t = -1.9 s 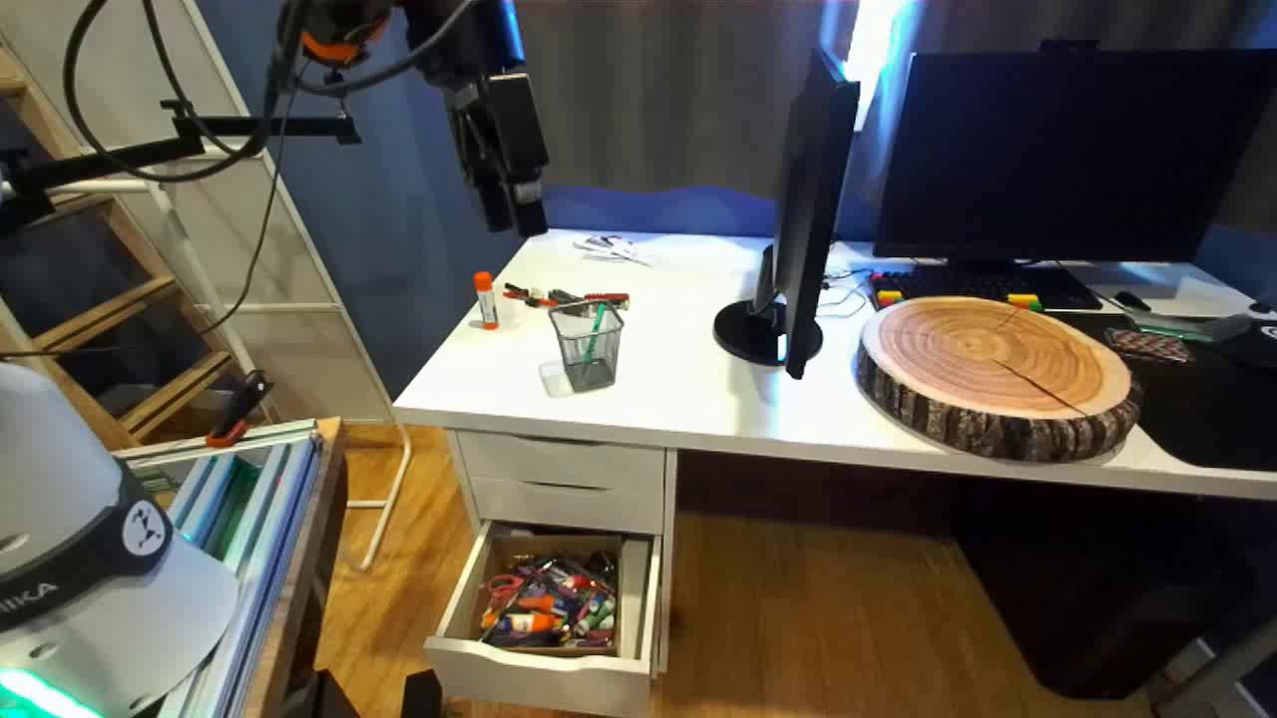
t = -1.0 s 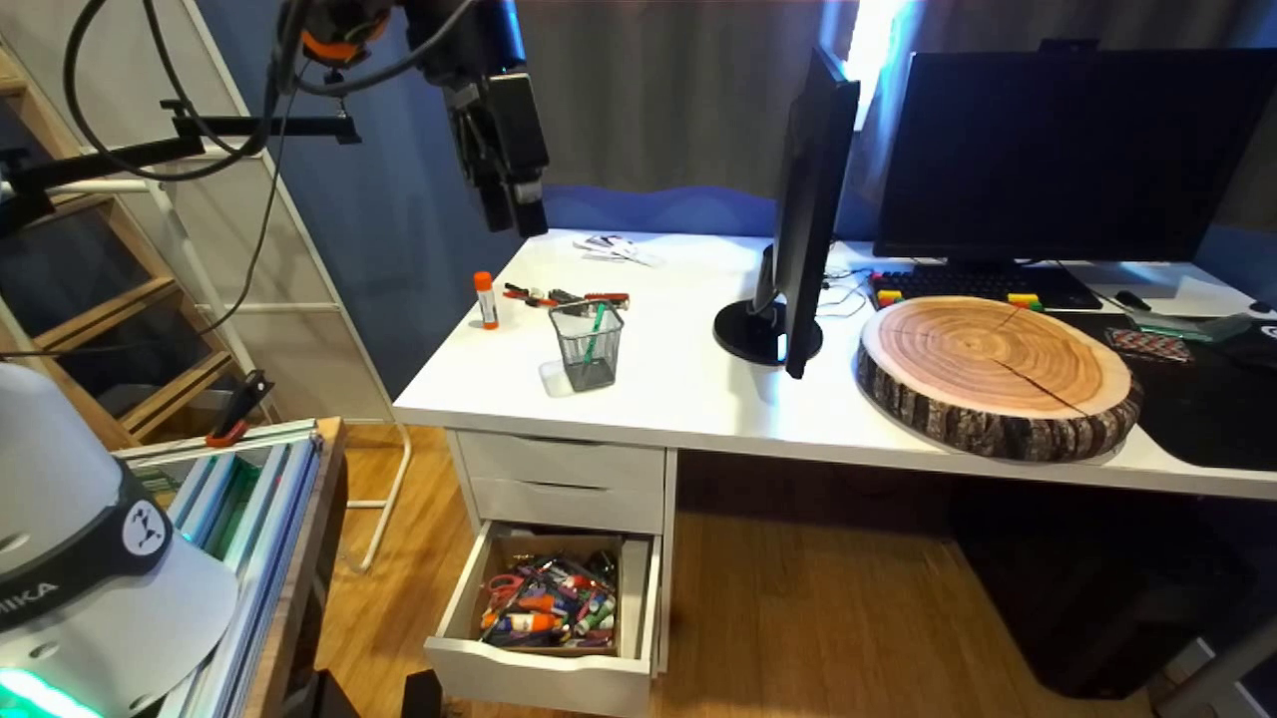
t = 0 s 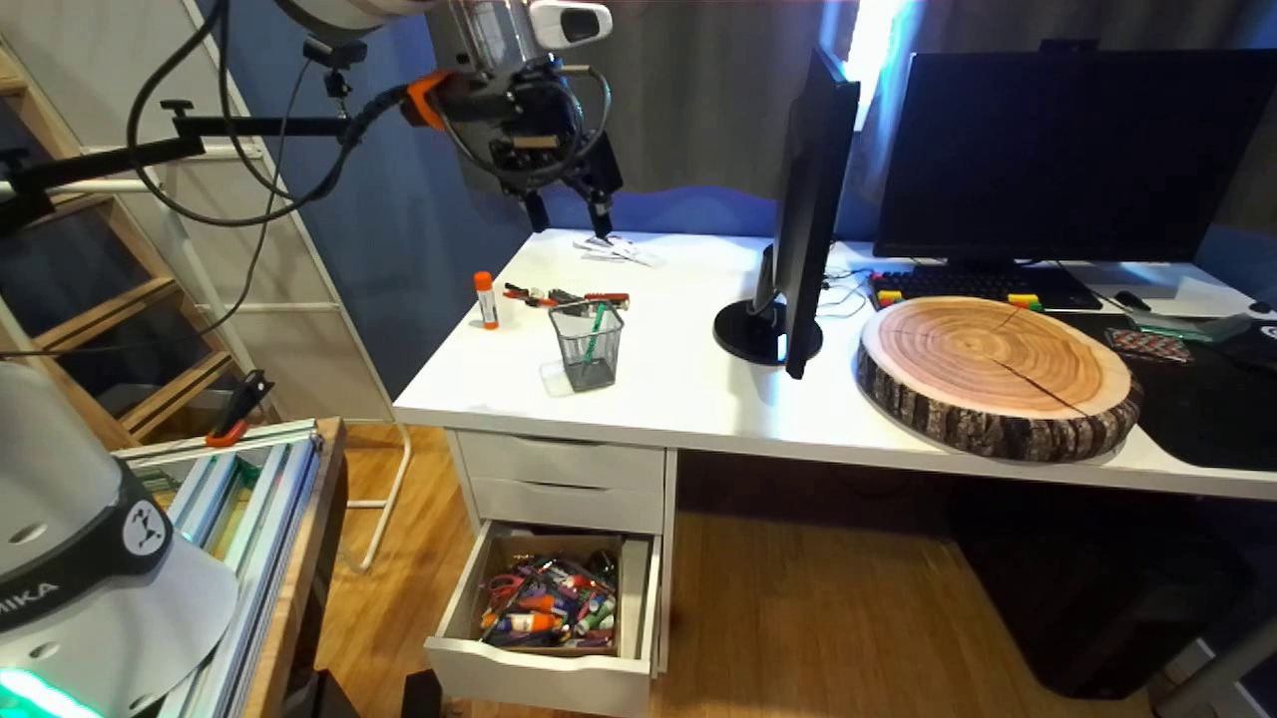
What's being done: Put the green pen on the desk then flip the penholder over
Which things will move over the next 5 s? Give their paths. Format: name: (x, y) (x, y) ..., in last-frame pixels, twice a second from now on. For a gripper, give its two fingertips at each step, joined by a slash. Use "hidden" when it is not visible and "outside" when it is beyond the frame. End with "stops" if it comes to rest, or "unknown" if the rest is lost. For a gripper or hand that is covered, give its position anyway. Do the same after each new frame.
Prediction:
gripper: (605, 232)/(548, 229) (598, 267)/(540, 258) (593, 280)/(537, 269) (603, 288)/(548, 278) (610, 305)/(555, 291) (607, 315)/(563, 303) (609, 323)/(570, 314) (607, 326)/(573, 319) (602, 332)/(582, 328) (601, 335)/(584, 331) (598, 337)/(591, 335)

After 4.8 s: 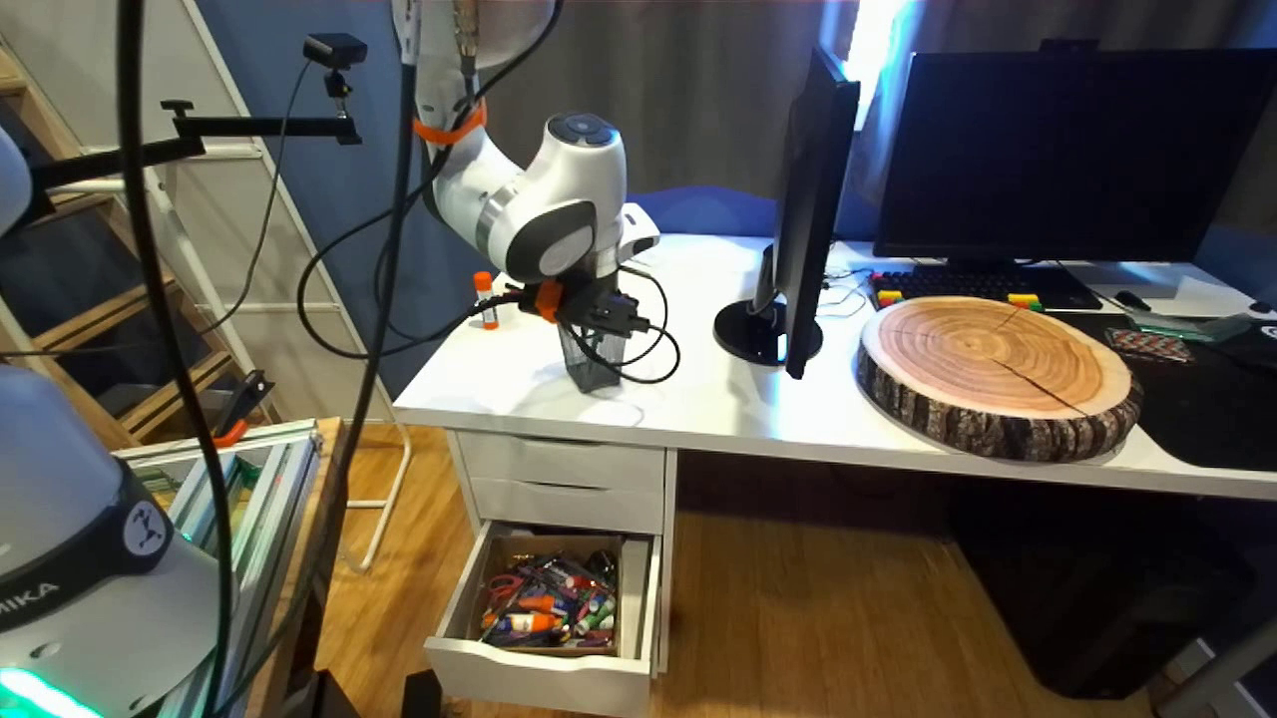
green pen: (591, 343) (591, 343) (591, 343) (593, 335) (591, 304) (581, 269) (564, 259) (545, 277) (550, 301) (574, 326) (585, 337)
gripper: (602, 336)/(586, 332) (600, 335)/(593, 334) (605, 328)/(598, 327) (604, 319)/(597, 318) (601, 272)/(594, 271) (585, 240)/(578, 240) (578, 239)/(571, 238) (557, 253)/(551, 251) (568, 271)/(555, 267) (596, 260)/(557, 249) (606, 272)/(559, 257)

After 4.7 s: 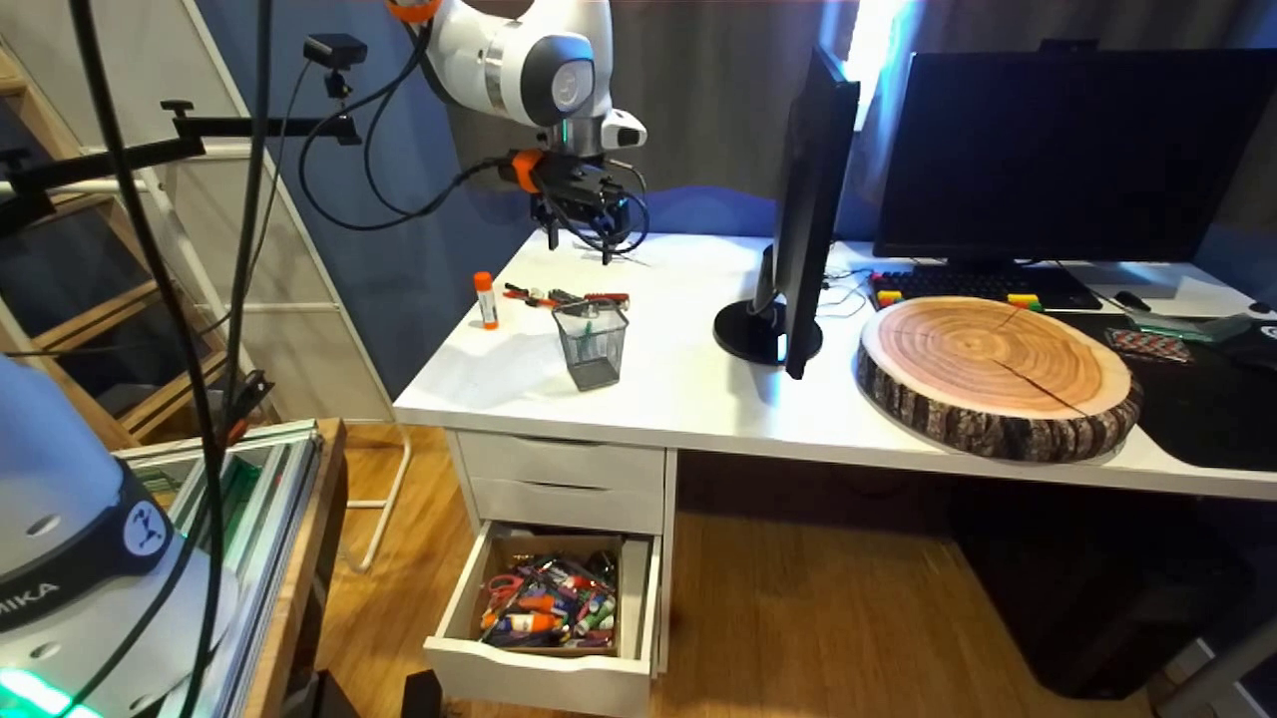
mesh penholder: (591, 345) (591, 345) (592, 345) (595, 345) (623, 339) (619, 325) (620, 329) (618, 341) stops
gripper: (607, 262)/(558, 248) (605, 286)/(559, 269) (604, 313)/(567, 295) (603, 320)/(588, 312) (620, 304)/(618, 302) (620, 286)/(617, 283) (622, 298)/(621, 295) (629, 305)/(626, 300) (639, 350)/(625, 318) (647, 333)/(618, 289) (635, 290)/(594, 261)

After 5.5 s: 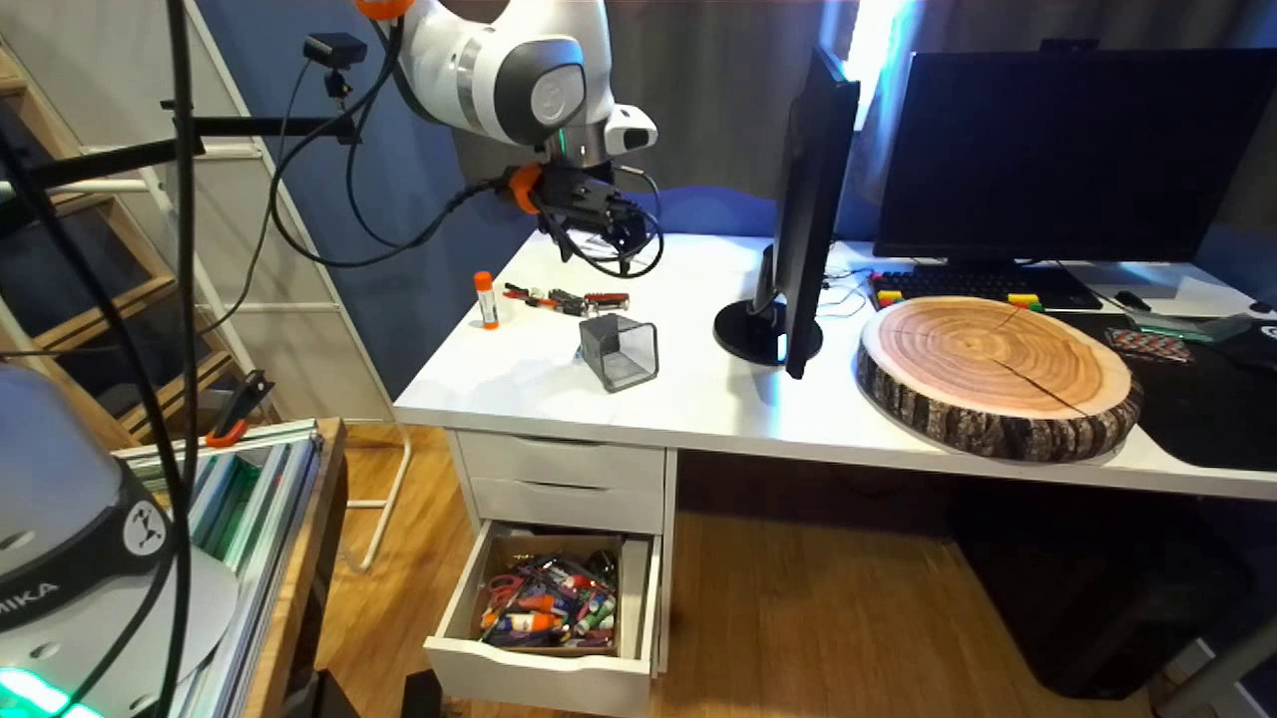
mesh penholder: (619, 351) (619, 351) (619, 351) (619, 351) (619, 351) (619, 351) (620, 350) (622, 349) (624, 347) (631, 328) (624, 308)
gripper: (624, 272)/(571, 259) (623, 268)/(566, 266) (614, 276)/(557, 278) (596, 291)/(542, 301) (603, 291)/(552, 303) (613, 299)/(564, 312) (621, 310)/(573, 323) (620, 321)/(574, 332) (620, 323)/(582, 332) (637, 297)/(597, 306) (636, 270)/(594, 274)

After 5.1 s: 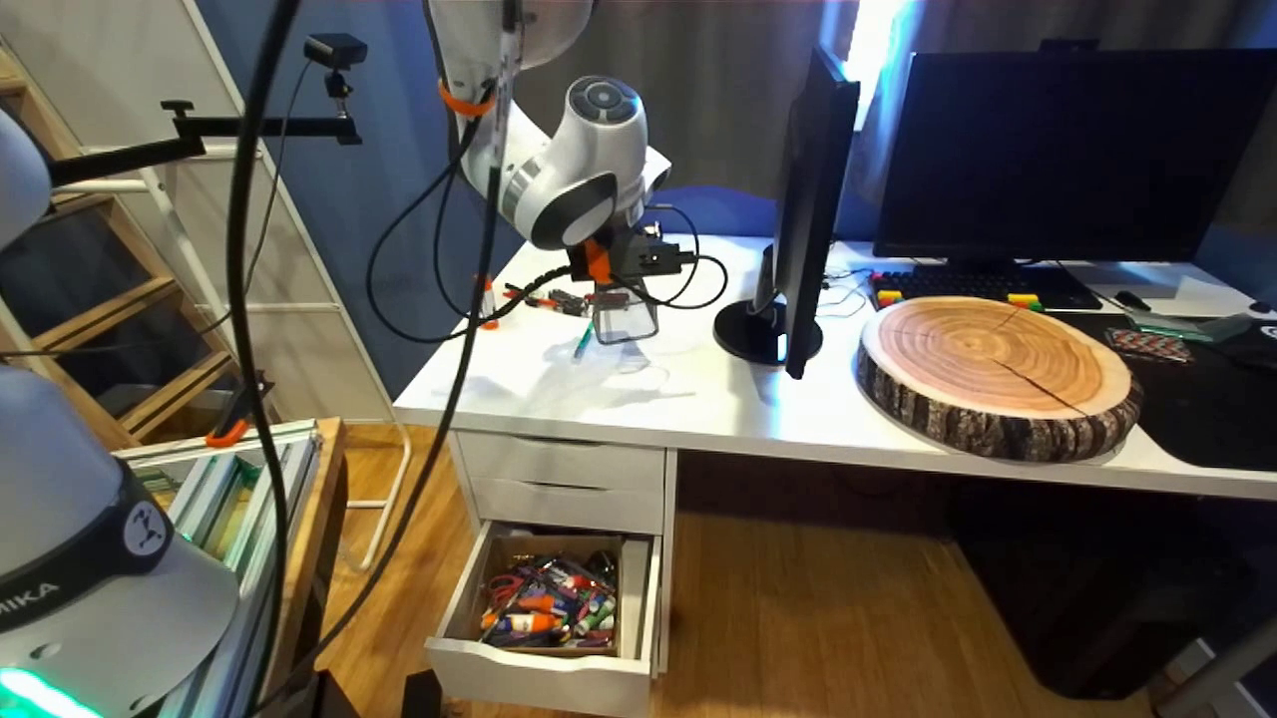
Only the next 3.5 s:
mesh penholder: (623, 305) (615, 303) hidden hidden hidden hidden (613, 335) (613, 335)
gripper: (637, 266)/(594, 270) (629, 265)/(587, 267) (625, 271)/(582, 271) (635, 282)/(592, 279) (647, 289)/(594, 284) (659, 283)/(606, 277) (625, 244)/(571, 237) (577, 230)/(524, 220)

